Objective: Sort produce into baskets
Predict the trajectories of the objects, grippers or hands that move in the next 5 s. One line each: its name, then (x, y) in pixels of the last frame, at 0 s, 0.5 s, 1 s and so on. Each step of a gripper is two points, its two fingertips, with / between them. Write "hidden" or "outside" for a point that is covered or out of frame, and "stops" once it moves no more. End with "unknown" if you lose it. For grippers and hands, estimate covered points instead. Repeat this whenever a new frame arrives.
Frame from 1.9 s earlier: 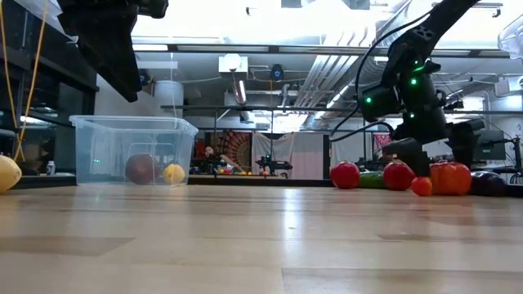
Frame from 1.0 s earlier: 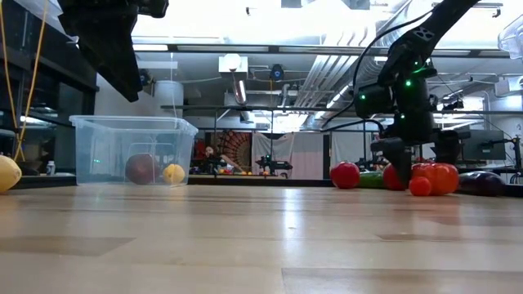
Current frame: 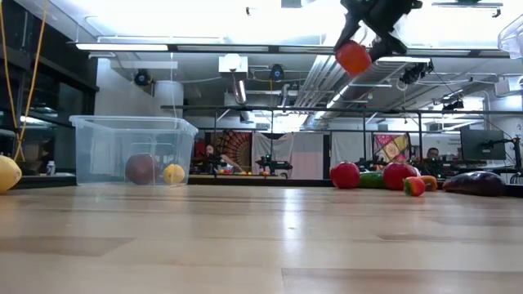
robot's left gripper: outside (150, 22)/(165, 9) (149, 35)/(164, 26) (159, 34)/(172, 24) (160, 34)/(173, 23) (160, 34)/(173, 23) (160, 34)/(172, 23) (162, 34)/(174, 21) (193, 20)/(207, 2) (227, 58)/(240, 42) (227, 64)/(236, 50)
robot's right gripper: (335, 52)/(355, 68) (331, 22)/(345, 51) outside outside outside outside outside (381, 14)/(405, 32) (424, 127)/(463, 121) (417, 156)/(454, 151) (452, 184)/(500, 175)

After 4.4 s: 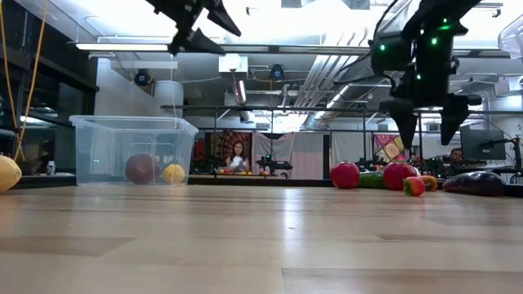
purple eggplant: (476, 184) (474, 184) (472, 184) (470, 184) (457, 183) (459, 183) (458, 183) (450, 182) (382, 121) (376, 42) hidden
red tomato: (345, 176) (345, 176) (345, 176) (345, 176) (345, 176) (345, 176) (345, 176) (345, 176) (318, 174) (289, 174) (288, 174)
red tomato: (399, 176) (399, 176) (399, 176) (399, 176) (398, 176) (398, 176) (397, 176) (394, 176) (374, 176) (369, 176) (369, 176)
green cucumber: (377, 180) (377, 180) (377, 180) (377, 180) (377, 180) (377, 180) (377, 180) (375, 180) (361, 180) stops
robot's left gripper: (226, 53)/(240, 36) (227, 63)/(237, 49) (225, 67)/(233, 53) stops
robot's right gripper: (409, 150)/(445, 146) (451, 181)/(498, 172) (435, 180)/(478, 174) (438, 191)/(480, 183) (425, 193)/(467, 187) (428, 190)/(471, 183) (422, 189)/(467, 184) (438, 195)/(462, 191) (360, 130)/(371, 132) (348, 47)/(352, 61) outside

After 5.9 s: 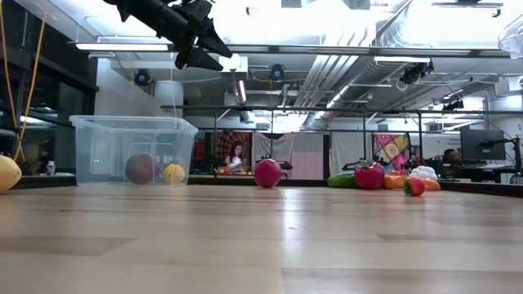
small red strawberry: (414, 186) (414, 186) (414, 186) (415, 186) (415, 186) (382, 162) (257, 86) (187, 96) (178, 109) (166, 161) (163, 179)
red tomato: (267, 173) (267, 173) (279, 174) (270, 173) stops
robot's left gripper: (223, 69)/(231, 57) (223, 69)/(231, 56) (224, 69)/(233, 53) (224, 68)/(233, 52) (224, 68)/(233, 52) (224, 15)/outside outside outside outside outside (201, 3)/outside
robot's right gripper: outside outside/(484, 21) (406, 149)/(435, 151) (396, 184)/(427, 187) (402, 196)/(430, 195) (370, 167)/(378, 169) (246, 88)/(251, 93) (179, 94)/(184, 99) (169, 102)/(177, 113) (187, 78)/(201, 94) (278, 81)/(292, 87)

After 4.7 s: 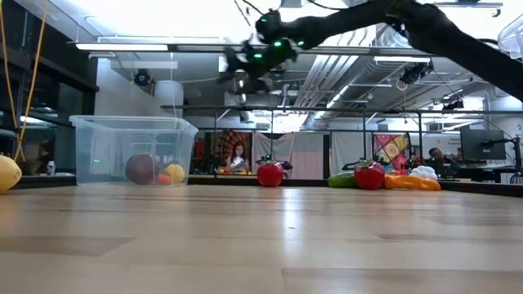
red tomato: (270, 174) (270, 174) (270, 174) (270, 174) (270, 174) (270, 174) (271, 174) (274, 175) (267, 121) (245, 60) (161, 69)
robot's left gripper: outside (223, 38)/(231, 21) (261, 130)/(273, 123) (262, 156)/(275, 154) (268, 153)/(280, 150) (261, 157)/(279, 153) (264, 169)/(283, 166) (264, 174)/(283, 170) (275, 155)/(286, 150) (243, 61)/(252, 49) (148, 72)/(165, 66)
robot's right gripper: (220, 83)/(235, 93) (295, 63)/(308, 70) outside/(342, 1) outside outside outside outside outside outside outside (329, 5)/(349, 4)

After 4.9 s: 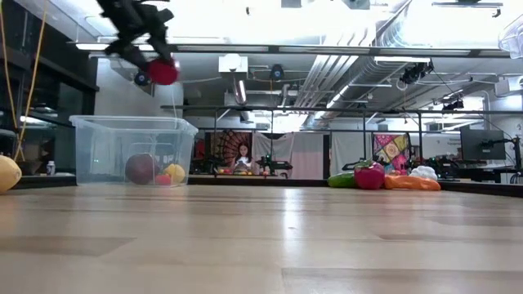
red tomato: (163, 71) (150, 56) (151, 61) (152, 65) (157, 123) (158, 163) (152, 171) stops
dark reddish round fruit: (142, 169) (142, 169) (142, 169) (142, 169) (142, 169) (132, 168) (125, 168) stops
robot's left gripper: (156, 74)/(172, 67) (141, 59)/(159, 53) (143, 61)/(159, 57) (145, 64)/(161, 60) (144, 83)/(166, 82) (144, 90)/(169, 89) (139, 91)/(163, 90) stops
robot's right gripper: (331, 2)/(351, 2) (322, 24)/(340, 23) (323, 30)/(341, 28) (325, 32)/(343, 30) (326, 34)/(344, 32) (339, 87)/(356, 86) (361, 146)/(386, 143) (358, 169)/(384, 167) (350, 157)/(382, 153) (352, 155)/(385, 151) (351, 154)/(384, 149)

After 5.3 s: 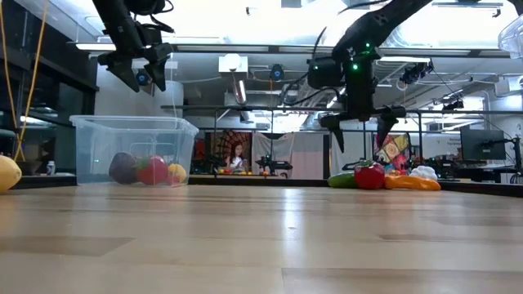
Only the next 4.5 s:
red tomato: (369, 176) (369, 176) (369, 176) (369, 176) (367, 175) (308, 132) (240, 103) (188, 95) (181, 106) (176, 111)
clear plastic bin: (512, 39) (512, 40) (511, 47) (510, 59) stops
robot's left gripper: (139, 91)/(163, 90) (140, 91)/(163, 90) (140, 90)/(164, 90) (140, 91)/(164, 90) (140, 91)/(164, 90) (145, 91)/(166, 89) (193, 41)/(207, 16) (185, 6)/outside stops
robot's right gripper: (345, 152)/(379, 148) (353, 165)/(388, 161) (353, 167)/(387, 164) (353, 175)/(387, 172) (358, 177)/(383, 174) (296, 127)/(316, 135) (233, 92)/(247, 110) (182, 83)/(195, 100) (167, 98)/(183, 116) (169, 98)/(185, 117)

